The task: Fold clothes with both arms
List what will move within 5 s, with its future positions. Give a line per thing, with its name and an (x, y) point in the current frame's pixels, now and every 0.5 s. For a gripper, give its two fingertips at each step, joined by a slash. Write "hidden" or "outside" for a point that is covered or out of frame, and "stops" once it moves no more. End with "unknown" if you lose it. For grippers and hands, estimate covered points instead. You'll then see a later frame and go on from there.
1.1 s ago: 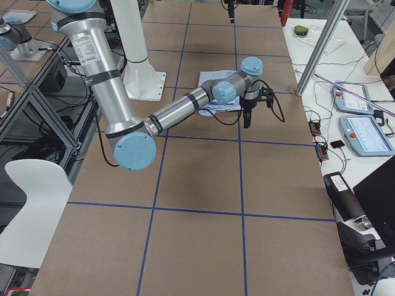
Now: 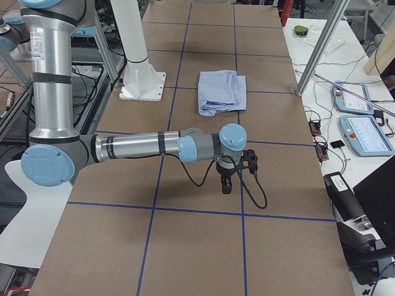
robot's right gripper: (222, 171)/(224, 191) (214, 182)/(214, 203) (213, 184)/(212, 205) (213, 183)/(212, 205) (212, 184)/(211, 205) (209, 188)/(207, 210) (207, 191)/(204, 213) (207, 191)/(203, 213) (207, 192)/(204, 214) (209, 193)/(206, 215) (209, 192)/(208, 215)

